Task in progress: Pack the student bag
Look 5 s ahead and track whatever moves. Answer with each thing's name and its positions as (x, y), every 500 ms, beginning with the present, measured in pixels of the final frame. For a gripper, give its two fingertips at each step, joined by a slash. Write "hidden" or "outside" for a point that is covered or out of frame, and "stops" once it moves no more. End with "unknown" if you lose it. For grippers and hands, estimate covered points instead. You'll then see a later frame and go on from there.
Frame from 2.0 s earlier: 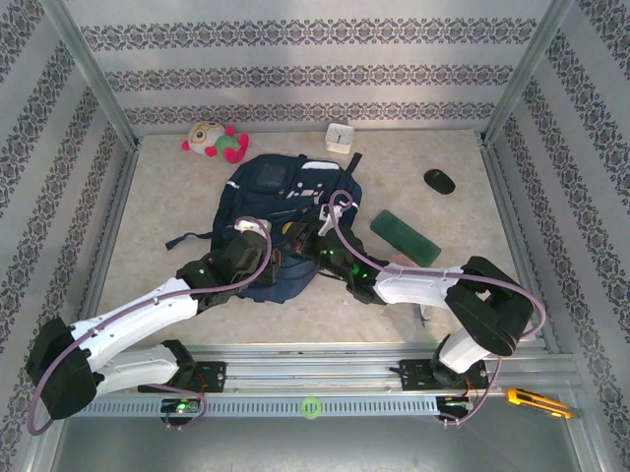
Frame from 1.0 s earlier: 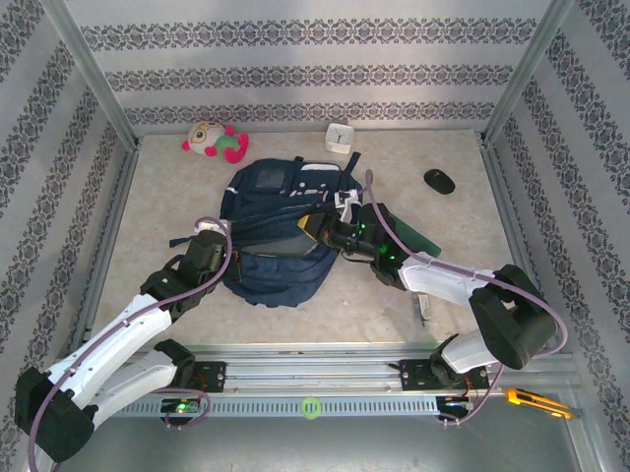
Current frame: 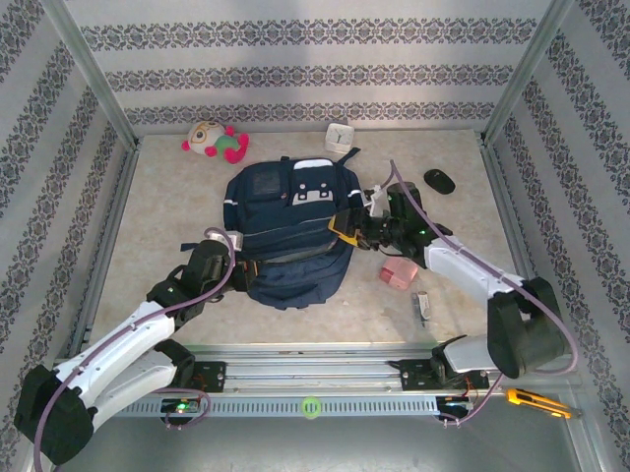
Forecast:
navy blue backpack: (291, 232) (291, 232) (291, 232) (292, 233) (294, 236) (295, 243) (296, 251) (297, 248) (296, 242) (294, 237) (294, 237)
robot's left gripper: (253, 266)/(253, 266) (255, 265)/(255, 265) (256, 265)/(256, 265) (257, 266)/(257, 266) (256, 262)/(256, 262) (239, 252)/(239, 252) (234, 248)/(234, 248) (219, 235)/(232, 233) (209, 226)/(226, 222) (211, 226)/(227, 222) (218, 223)/(234, 219)
robot's right gripper: (330, 226)/(338, 233) (313, 243)/(327, 232) (276, 262)/(283, 242) (272, 261)/(278, 242) (276, 255)/(276, 252) (285, 253)/(285, 253) (290, 257)/(290, 257) (292, 247)/(292, 246) (287, 241)/(287, 241) (283, 244)/(285, 230) (329, 220)/(342, 212)

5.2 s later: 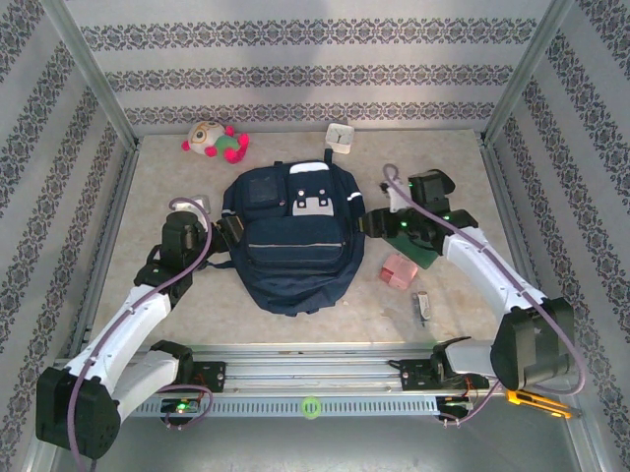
dark green pencil case: (405, 238) (405, 238) (405, 238) (406, 239) (406, 238) (410, 223) (412, 211) (398, 217) (384, 223) (378, 226) (361, 246)
robot's left gripper: (221, 225)/(237, 221) (224, 226)/(239, 222) (224, 227)/(240, 223) (223, 226)/(239, 222) (222, 226)/(238, 222) (223, 223)/(239, 219) (244, 216)/(259, 221) (279, 250)/(283, 276) (278, 244)/(280, 274) (279, 248)/(280, 261) (281, 219)/(281, 219)
robot's right gripper: (362, 223)/(377, 220) (399, 247)/(425, 246) (390, 240)/(418, 228) (389, 240)/(414, 223) (389, 241)/(412, 223) (392, 235)/(407, 225) (394, 203)/(411, 191) (368, 221)/(383, 205) (366, 226)/(379, 210) (366, 227)/(379, 210) (351, 247)/(360, 224)

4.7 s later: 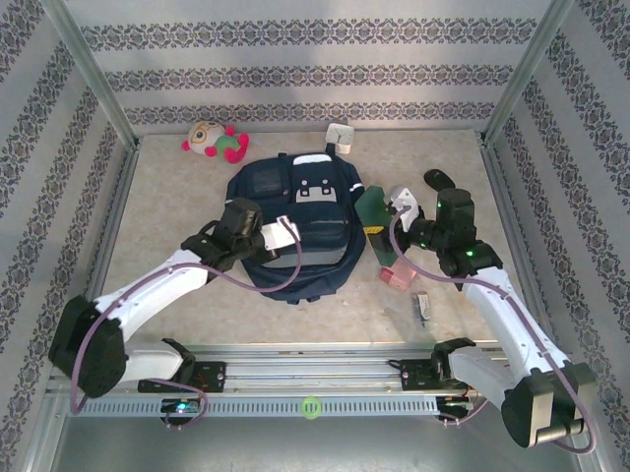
dark green pencil case: (378, 226) (347, 263) (313, 256) (308, 248) (304, 243) (304, 243) (303, 236) (300, 222) hidden hidden hidden
robot's left gripper: (281, 237)/(281, 237) (278, 212)/(278, 212) (280, 209)/(280, 209) (281, 210)/(281, 210) (281, 212)/(281, 212) (281, 211)/(281, 211) (282, 210)/(282, 210) (283, 207)/(283, 207) (282, 204)/(282, 204) (280, 208)/(280, 208) (281, 210)/(281, 210)
robot's right gripper: (365, 228)/(378, 211) (331, 278)/(332, 251) (310, 272)/(301, 251) (302, 258)/(295, 231) (308, 265)/(310, 248) (302, 264)/(314, 258) (292, 254)/(306, 257) (278, 220)/(287, 225) (287, 218)/(299, 223) (300, 227)/(319, 233) (312, 205)/(325, 217)

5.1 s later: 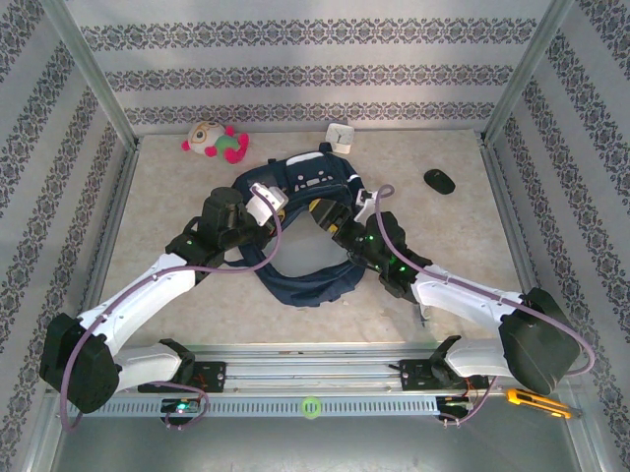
small pink box: hidden (399, 271) (399, 271) (399, 271) (399, 271) (399, 271) (398, 271) (397, 270) (393, 264) (366, 249) (318, 244)
robot's left gripper: (281, 210)/(281, 210) (285, 219)/(286, 221) (290, 216)/(304, 242) (294, 205)/(309, 226) (293, 209)/(293, 209) (293, 209)/(293, 209) (293, 209)/(293, 209) (293, 209)/(293, 209) (292, 209)/(292, 209) (292, 207)/(292, 207) (291, 201)/(291, 201)
robot's right gripper: (313, 204)/(324, 215) (325, 203)/(326, 204) (326, 205)/(326, 206) (322, 205)/(322, 205) (353, 205)/(369, 213) (389, 267)/(418, 279) (379, 269)/(412, 280) (375, 261)/(408, 269) (381, 266)/(406, 271) (352, 236)/(377, 240) (307, 232)/(329, 239)

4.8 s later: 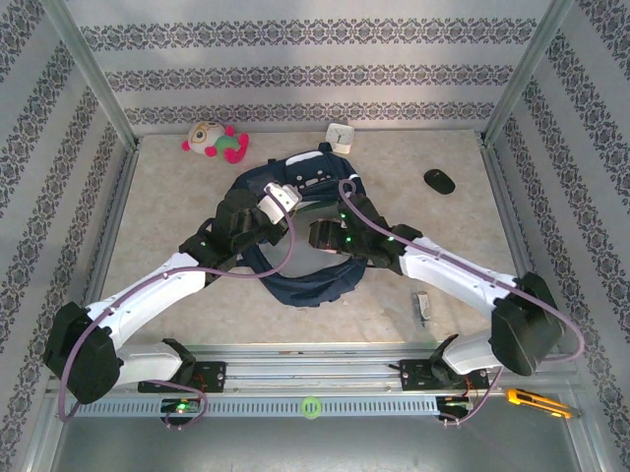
navy blue backpack: (301, 228) (301, 228) (301, 228) (301, 228) (302, 223) (305, 217) stops
small pink box: (331, 241) (298, 248) hidden hidden hidden hidden hidden hidden hidden hidden hidden
robot's left gripper: (291, 203)/(291, 203) (290, 200)/(290, 200) (284, 207)/(299, 226) (219, 213)/(247, 217) (217, 239)/(240, 237) (239, 233)/(251, 253) (251, 241)/(256, 259) (245, 222)/(252, 243) (253, 226)/(255, 234) (257, 239)/(257, 239) (246, 222)/(251, 236)
robot's right gripper: (315, 235)/(338, 239) (298, 225)/(324, 237) (329, 227)/(352, 230) (298, 270)/(312, 245) (293, 280)/(293, 277) (317, 271)/(317, 270) (316, 275)/(316, 274) stops

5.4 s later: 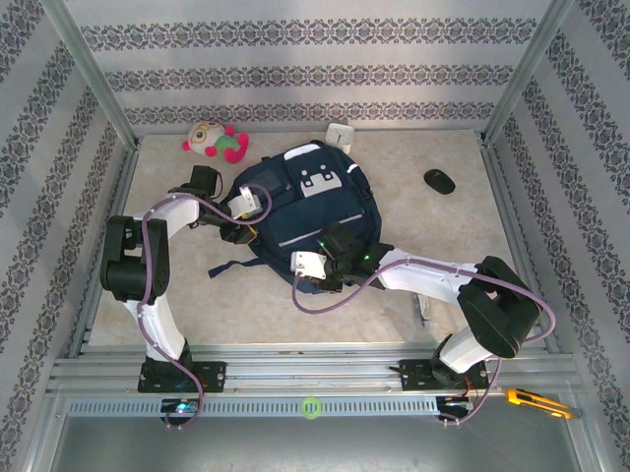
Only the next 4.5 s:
navy blue backpack: (305, 215) (305, 215) (305, 215) (305, 215) (306, 214) (307, 213) (304, 212) (302, 215) (296, 214) (293, 211)
robot's left gripper: (249, 218)/(254, 234) (252, 234)/(252, 234) (245, 221)/(252, 240) (253, 220)/(256, 232) (256, 234)/(256, 234) (272, 250)/(272, 251) (268, 254)/(268, 254) (272, 256)/(272, 257) (297, 272)/(300, 275) (303, 255)/(313, 277)
robot's right gripper: (312, 273)/(312, 273) (312, 272)/(312, 272) (312, 272)/(312, 272) (312, 272)/(312, 271) (312, 270)/(312, 270) (312, 262)/(312, 262) (320, 245)/(339, 232) (332, 259)/(344, 262) (327, 246)/(333, 248) (332, 233)/(345, 237)

